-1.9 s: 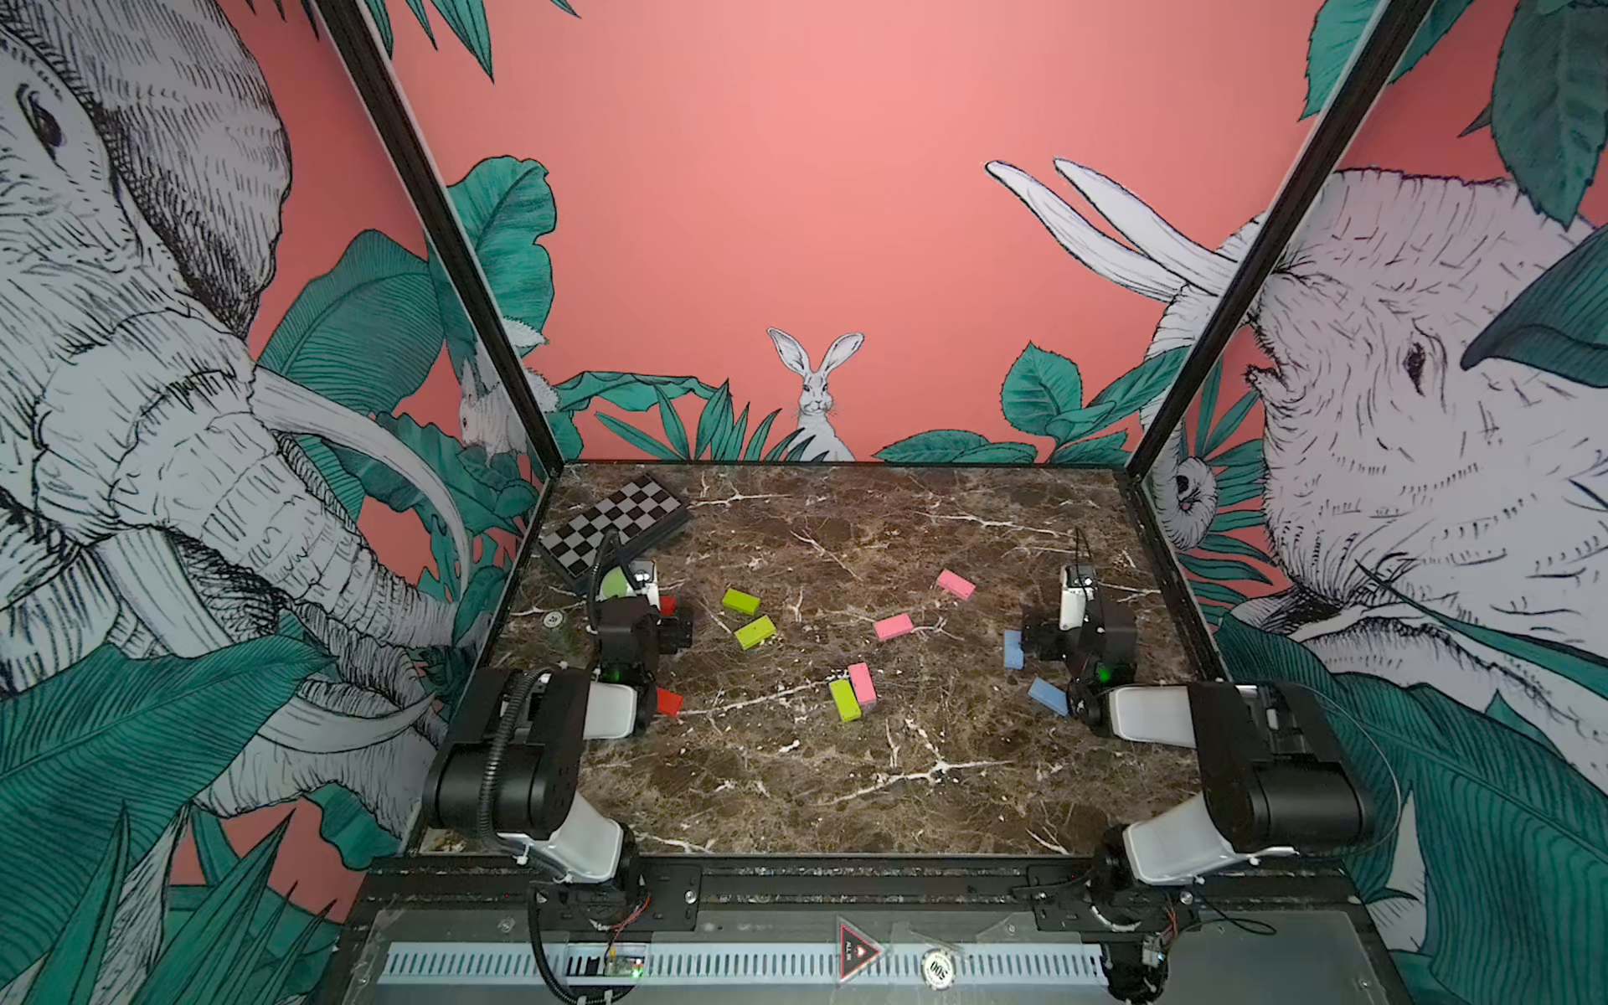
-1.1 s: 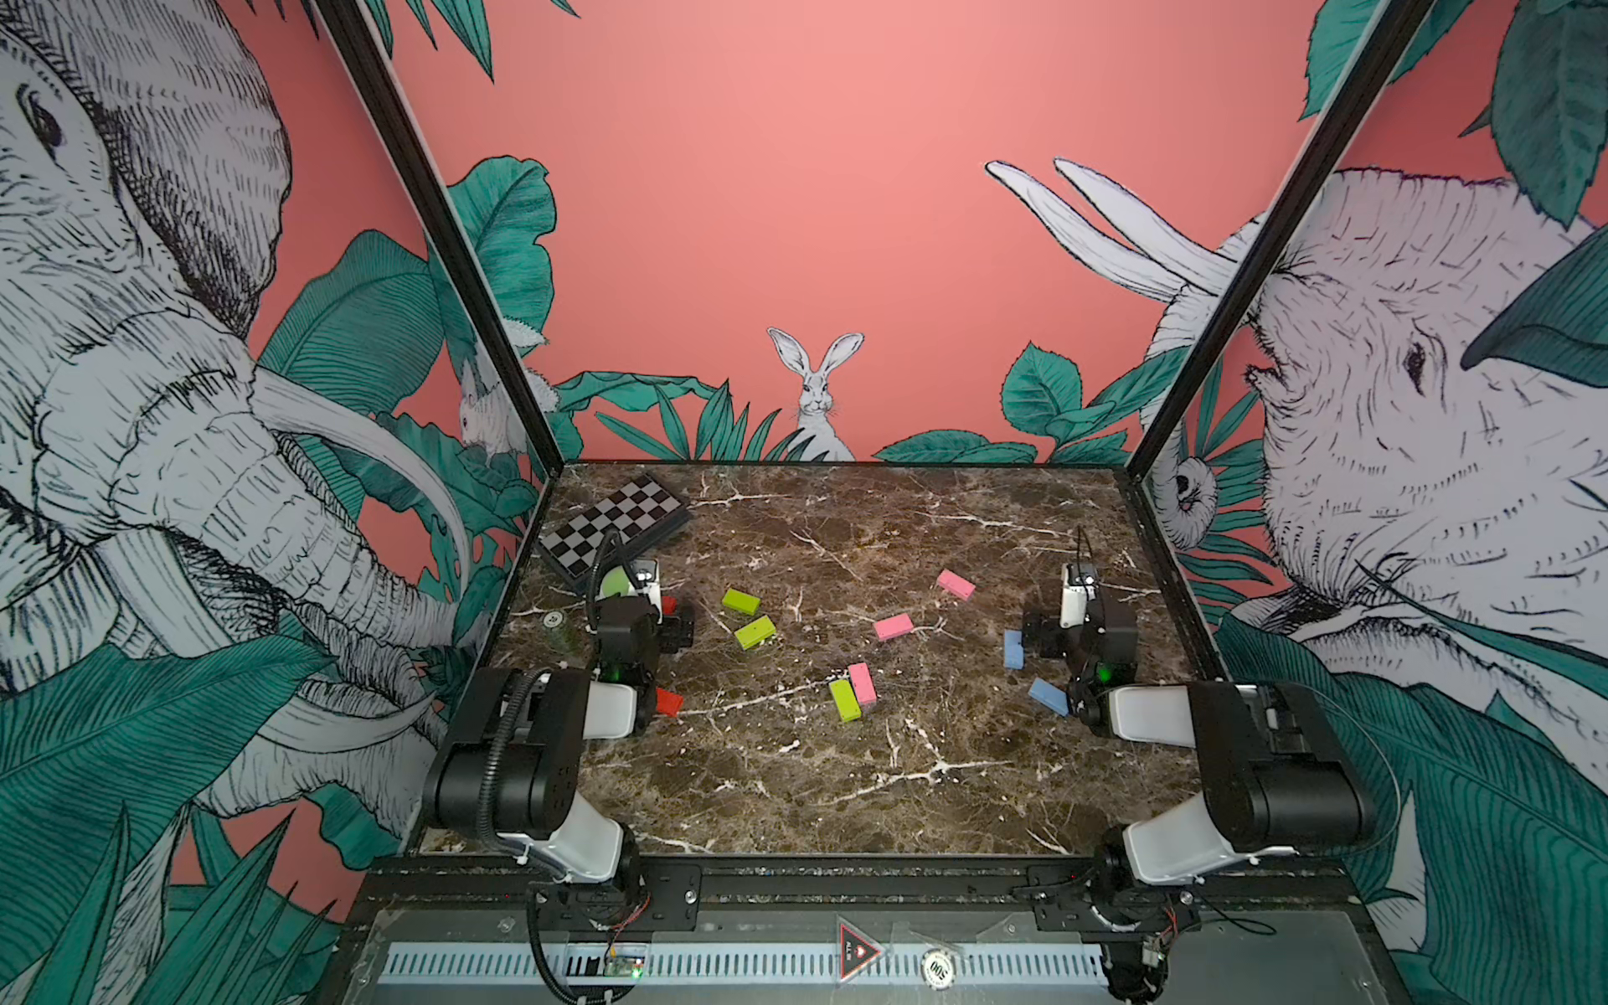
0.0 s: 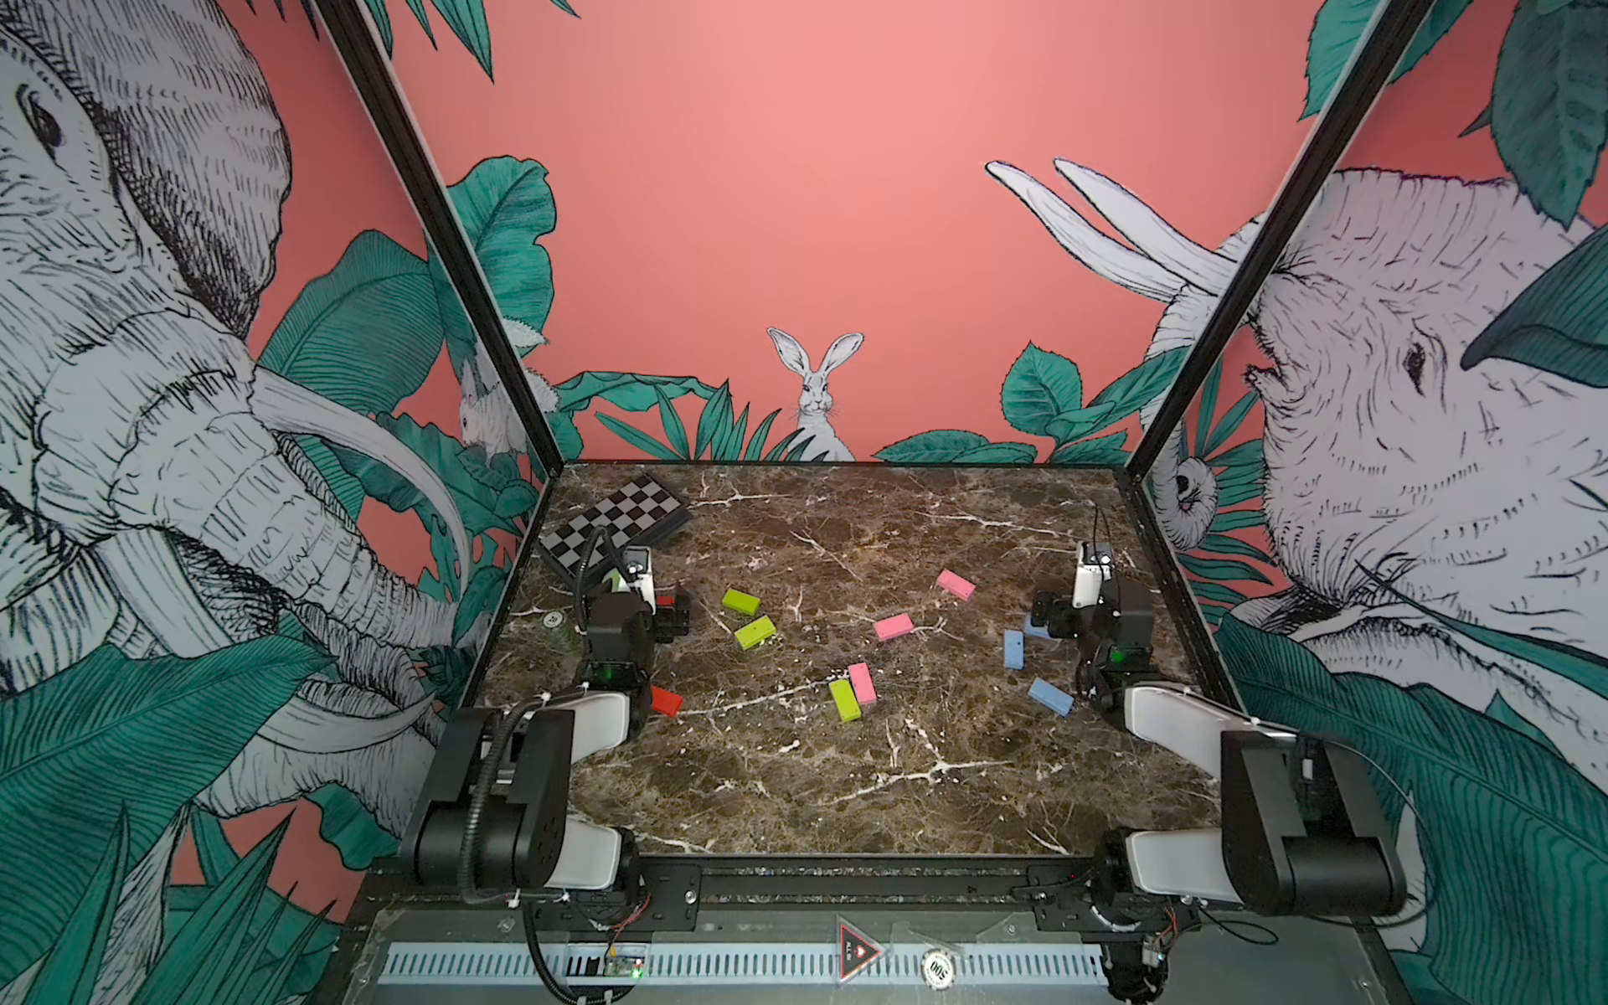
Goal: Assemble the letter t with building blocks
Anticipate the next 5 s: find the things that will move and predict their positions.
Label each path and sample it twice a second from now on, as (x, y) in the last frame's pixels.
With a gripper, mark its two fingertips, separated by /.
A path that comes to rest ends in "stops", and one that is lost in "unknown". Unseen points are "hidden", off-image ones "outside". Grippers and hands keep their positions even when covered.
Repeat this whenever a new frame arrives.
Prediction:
robot's left gripper: (614, 584)/(675, 585) (606, 558)/(671, 557) (615, 541)/(681, 539) (639, 585)/(702, 586) (641, 620)/(704, 618) (684, 631)/(744, 638) stops
robot's right gripper: (1038, 582)/(1098, 583) (1048, 570)/(1110, 575) (1059, 568)/(1121, 578) (1046, 596)/(1101, 609) (1033, 633)/(1087, 649) (1007, 670)/(1049, 679) (985, 670)/(1026, 673) (994, 658)/(1027, 662) stops

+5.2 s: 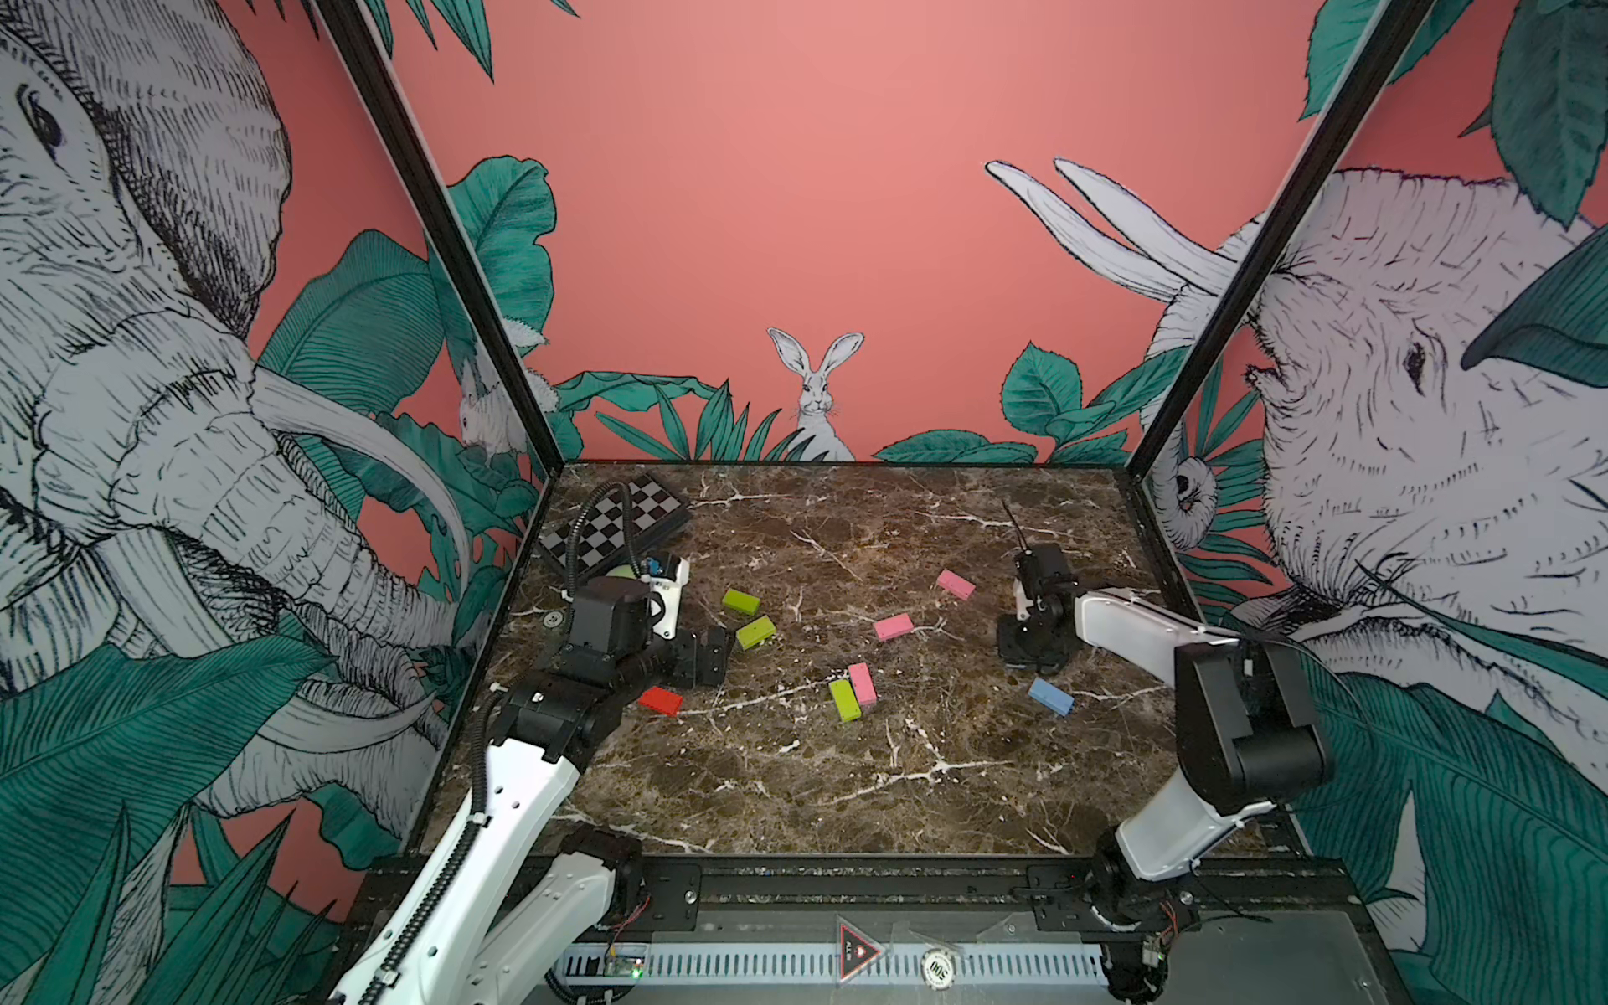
robot's left gripper: (672, 628)/(734, 636) (671, 627)/(733, 635) (670, 627)/(733, 635) (670, 627)/(733, 635) (670, 628)/(733, 636) (671, 628)/(733, 636) (673, 629)/(735, 636) (694, 633)/(752, 645) (714, 645)/(772, 672) (703, 639)/(763, 667) (699, 641)/(760, 668)
robot's right gripper: (1006, 653)/(1020, 656) (970, 647)/(983, 648) (939, 649)/(952, 649) (936, 650)/(949, 650) (935, 653)/(949, 654) (928, 653)/(956, 656) (934, 626)/(985, 627) (1001, 655)/(1061, 665) (1010, 670)/(1067, 687) (1005, 683)/(1050, 702) (1007, 697)/(1034, 710)

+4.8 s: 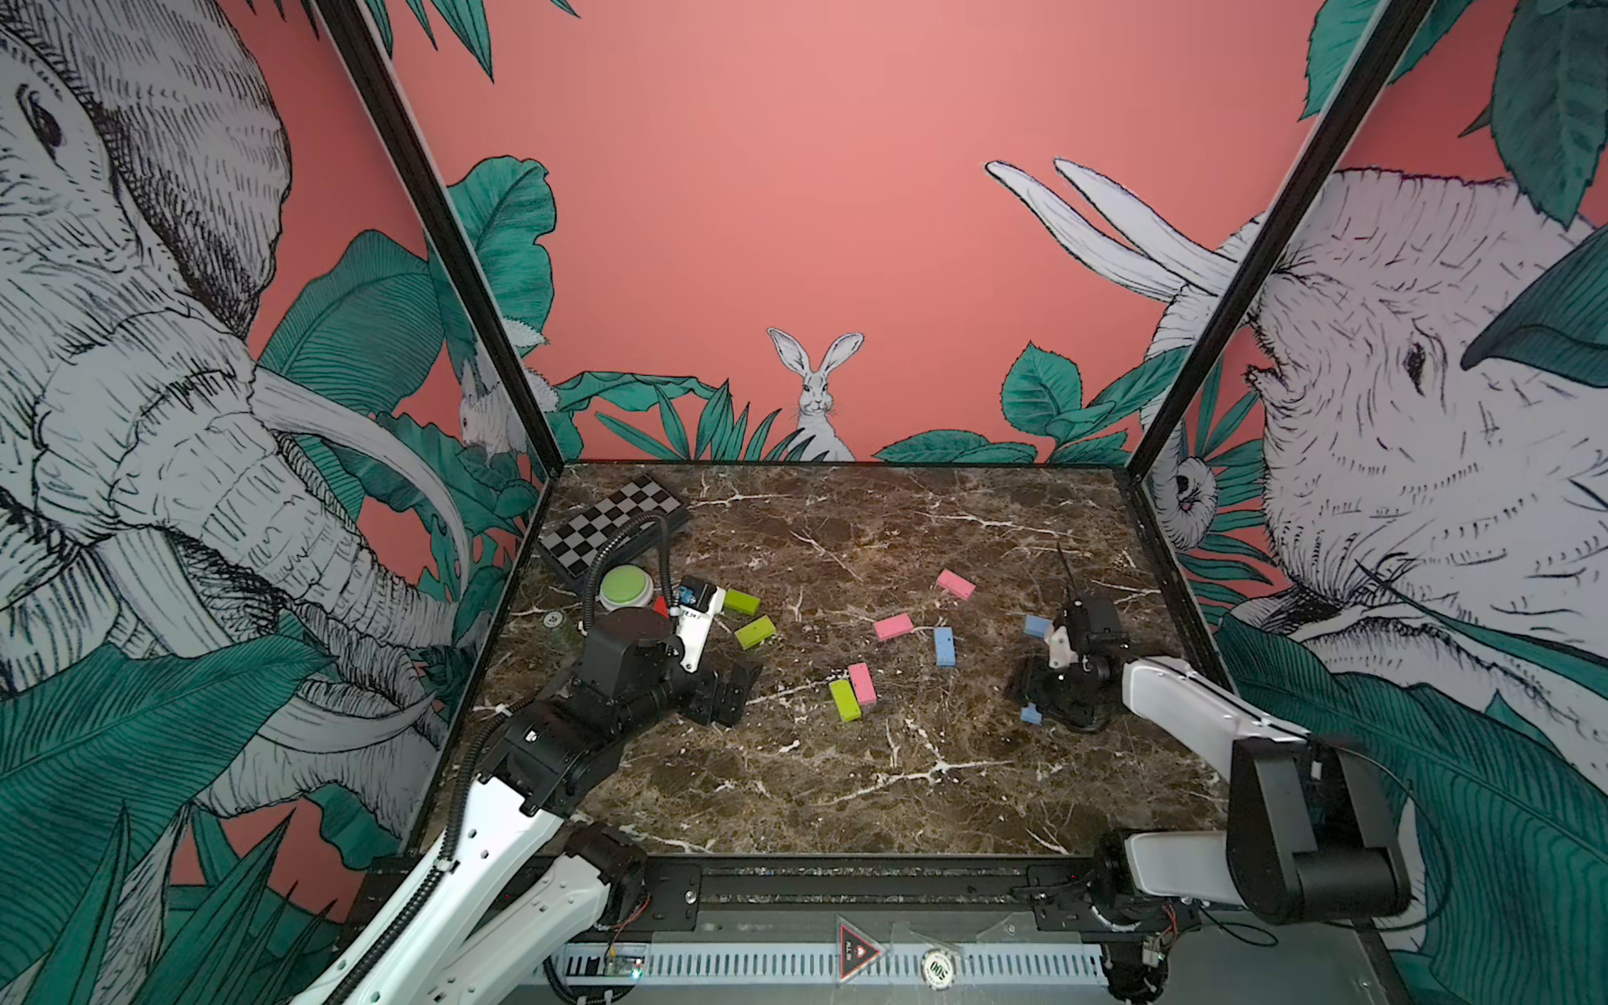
blue block: (1033, 706) (1030, 703) (1035, 703) (1040, 703) hidden (948, 617) (916, 647) (905, 657) (908, 656) stops
robot's right gripper: (1005, 693)/(1037, 708) (1015, 702)/(1040, 713) (1025, 702)/(1047, 710) (1030, 701)/(1044, 705) (1007, 664)/(1020, 665) (936, 628)/(946, 619) (908, 659)/(910, 645) (906, 673)/(905, 660) (910, 665)/(909, 653) stops

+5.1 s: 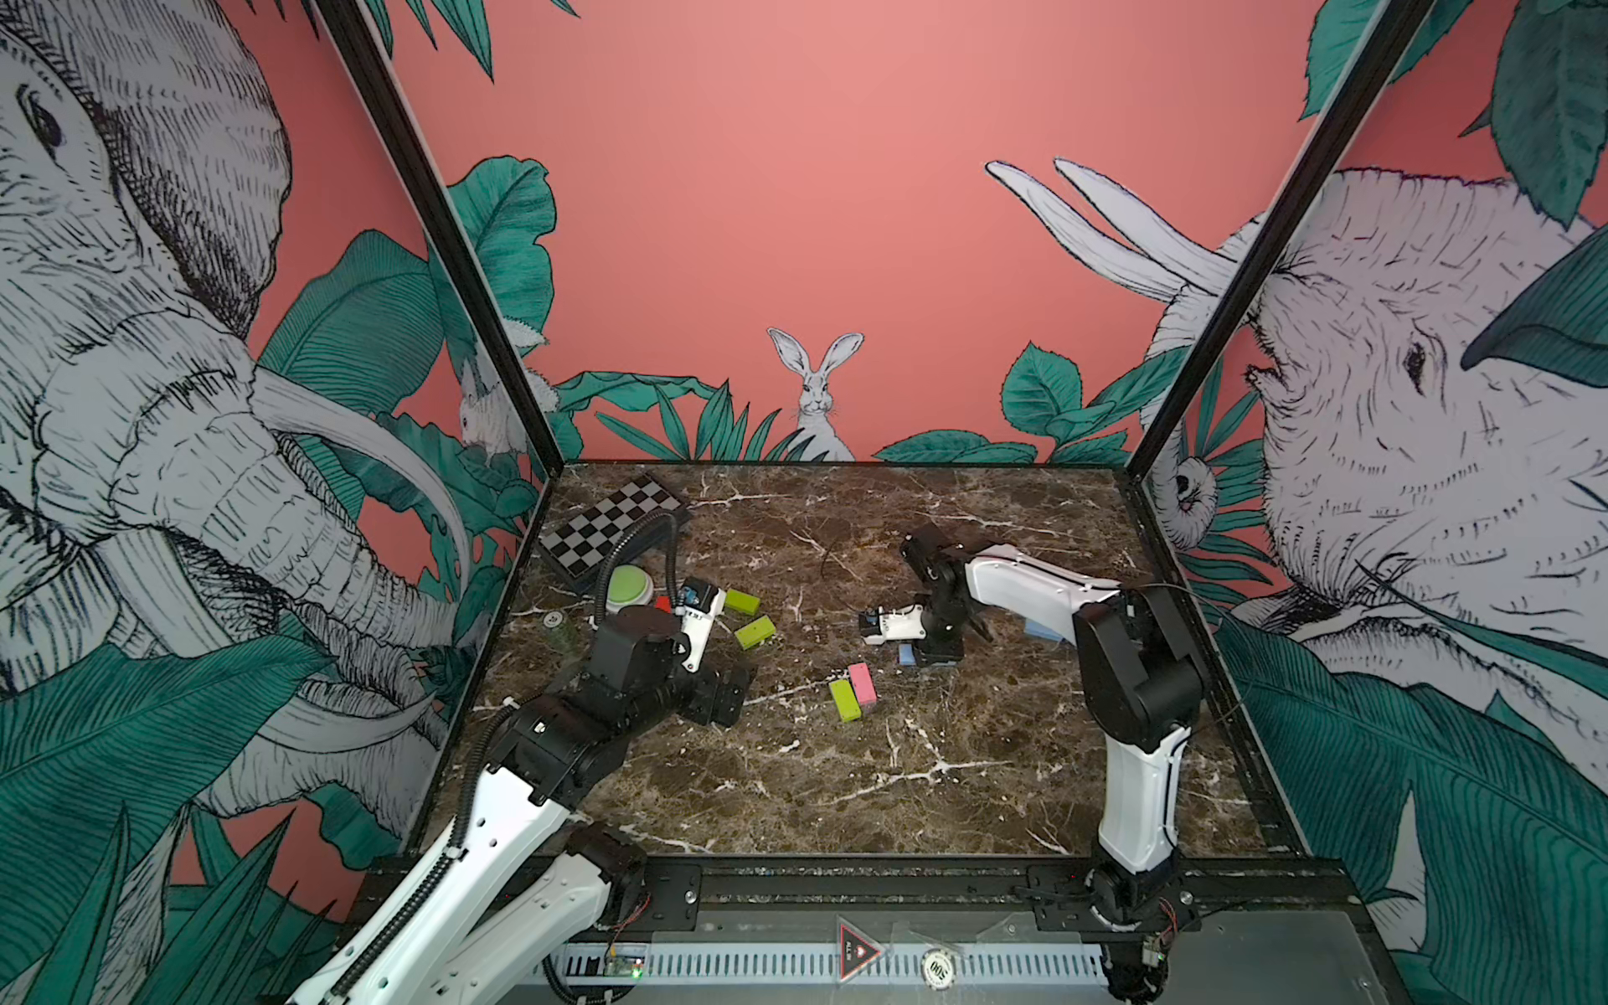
robot's right gripper: (919, 664)/(919, 652) (922, 664)/(921, 651) (923, 673)/(923, 648) (930, 619)/(938, 586) (997, 587)/(1017, 563) (1023, 598)/(1047, 579) (1021, 613)/(1045, 596) (1020, 625)/(1045, 612) (1021, 637)/(1045, 626) (1028, 638)/(1045, 630) (1035, 642)/(1043, 637)

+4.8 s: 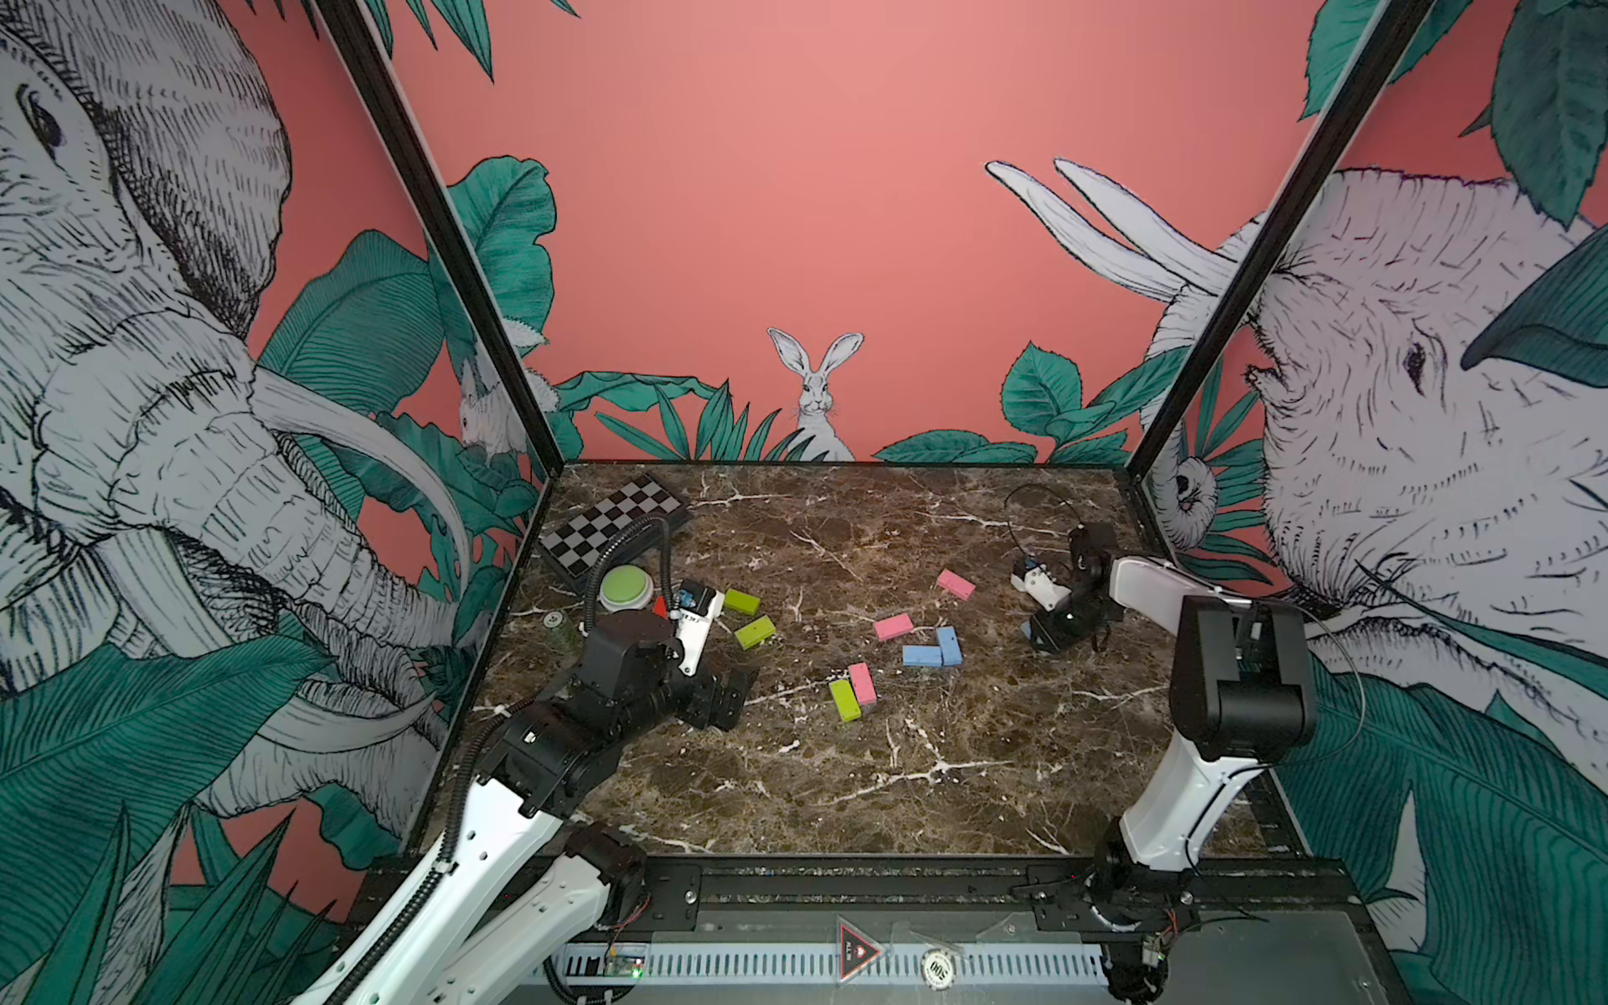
blue block: (1038, 628) (1023, 622) (1008, 616) (999, 621) (993, 634) (987, 648) stops
robot's right gripper: (1032, 644)/(1046, 637) (1027, 634)/(1035, 629) (998, 629)/(1003, 618) (1007, 645)/(1007, 633) (996, 667)/(994, 656) (991, 660)/(989, 648) (986, 661)/(983, 650) stops

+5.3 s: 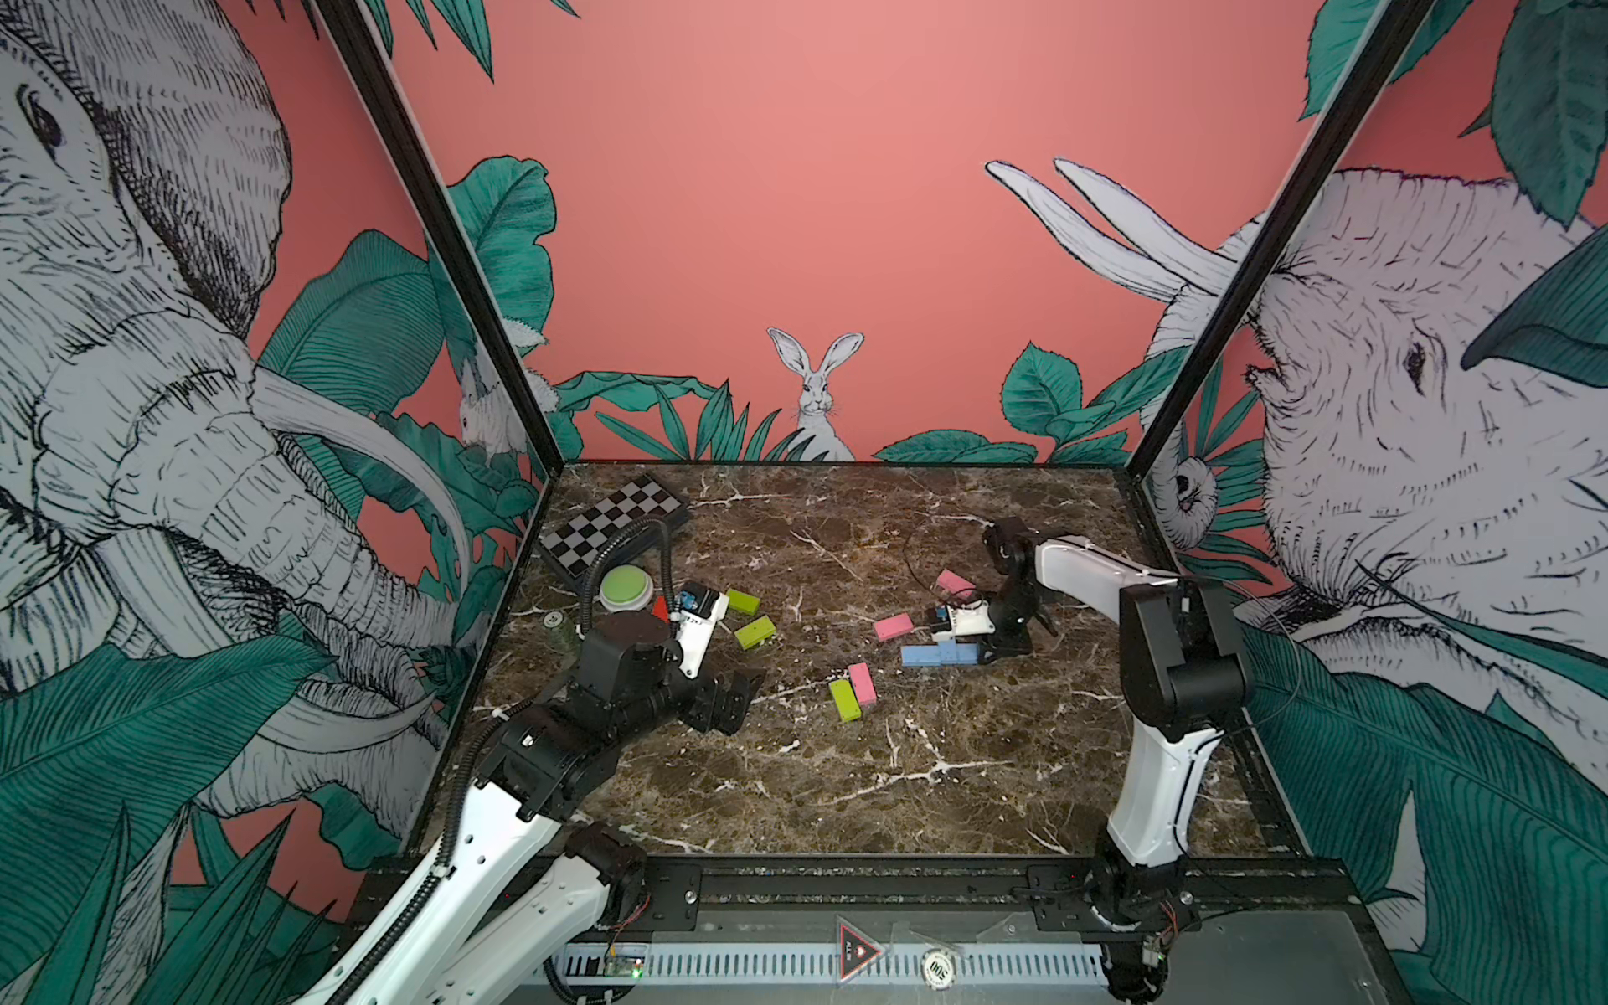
robot's right gripper: (978, 662)/(976, 651) (980, 680)/(972, 631) (980, 595)/(1002, 544) (996, 469)/(1044, 441) (973, 554)/(1013, 532) (958, 589)/(985, 575) (951, 586)/(972, 574) (949, 592)/(967, 581) (954, 589)/(962, 584) (980, 578)/(992, 575) (1001, 662)/(1014, 663)

